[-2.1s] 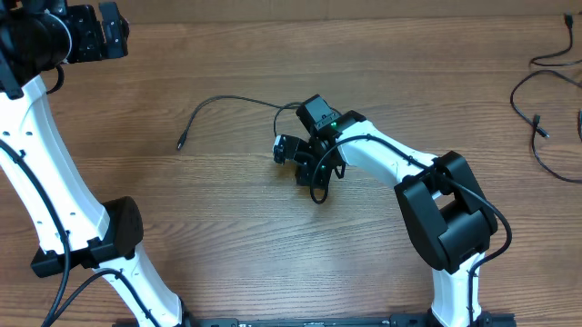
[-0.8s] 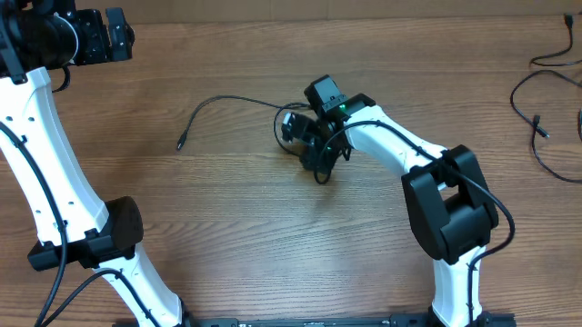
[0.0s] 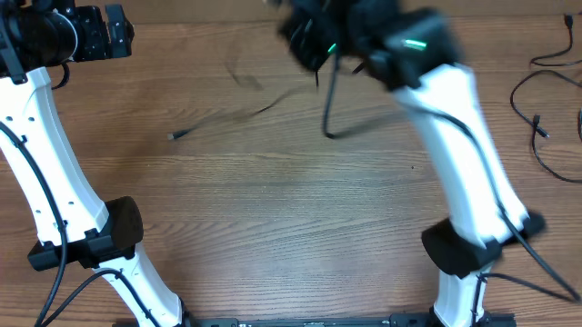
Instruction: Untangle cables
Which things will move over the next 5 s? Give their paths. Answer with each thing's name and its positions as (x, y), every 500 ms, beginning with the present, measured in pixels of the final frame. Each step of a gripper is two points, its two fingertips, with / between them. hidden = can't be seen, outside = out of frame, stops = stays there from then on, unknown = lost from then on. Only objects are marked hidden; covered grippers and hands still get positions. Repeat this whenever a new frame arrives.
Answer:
long black cable: (268, 98) (355, 131) (454, 175) (549, 216) hidden (557, 208) (556, 206) (553, 202) (550, 198) (541, 172) (535, 152)
robot's left gripper: (77, 38)/(133, 31) (80, 39)/(136, 32) (80, 46)/(136, 39) (77, 46)/(134, 40) (83, 48)/(139, 42) (88, 52)/(143, 47) (92, 51)/(147, 47) (92, 50)/(147, 47) (92, 49)/(147, 48) (92, 49)/(147, 48) outside
robot's right gripper: (286, 11)/(286, 11) outside outside outside outside outside outside outside outside outside outside

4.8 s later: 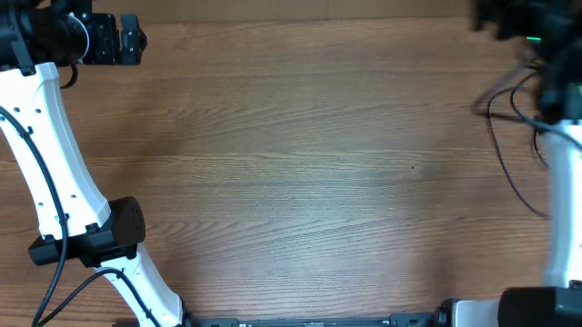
robot's left gripper: (94, 39)/(147, 39) outside outside/(185, 8) (112, 19)/(174, 31) (121, 15)/(184, 30) (121, 14)/(184, 30) (136, 31)/(195, 48) (145, 58)/(201, 72) (199, 65)/(252, 88) (171, 160)/(222, 168) (159, 184)/(208, 186)
robot's right gripper: outside outside (485, 45)/(556, 29) (543, 180)/outside (423, 187)/(473, 177) (429, 200)/(475, 203) stops

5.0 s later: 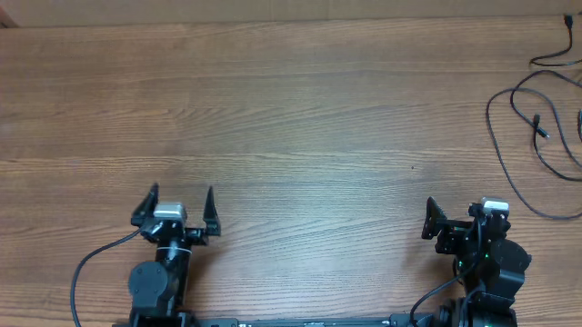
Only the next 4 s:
robot's left gripper: (159, 184)/(208, 186) (149, 193)/(199, 191) stops
robot's right gripper: (432, 200)/(478, 204) (432, 200)/(478, 204) (432, 200)/(478, 204) (432, 200)/(478, 204) (432, 197)/(479, 201) (416, 188)/(465, 182) (412, 186)/(461, 177) stops

